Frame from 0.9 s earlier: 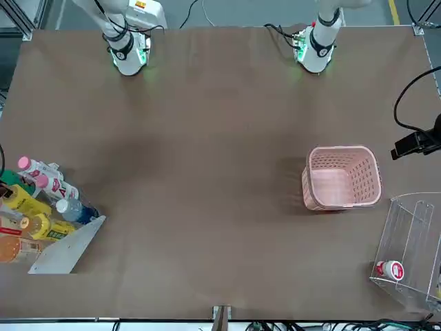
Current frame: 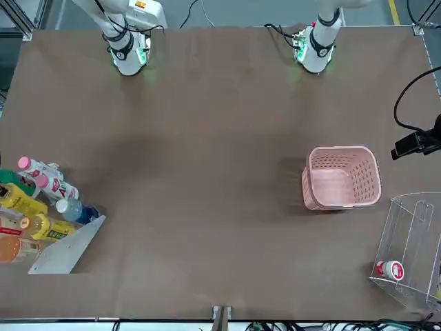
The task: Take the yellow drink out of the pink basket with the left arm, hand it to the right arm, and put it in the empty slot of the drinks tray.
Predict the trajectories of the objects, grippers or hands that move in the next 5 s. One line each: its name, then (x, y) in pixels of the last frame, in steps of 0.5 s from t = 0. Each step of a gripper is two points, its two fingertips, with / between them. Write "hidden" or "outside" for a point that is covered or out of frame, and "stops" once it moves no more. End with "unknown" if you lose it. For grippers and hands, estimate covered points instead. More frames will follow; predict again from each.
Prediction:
left gripper: (8, 190)/(3, 197) (11, 187)/(6, 194) (15, 185)/(10, 192) (16, 188)/(11, 195) (18, 192)/(12, 199) outside outside outside (35, 123)/(31, 129) (40, 116)/(37, 123) (43, 113)/(40, 120)

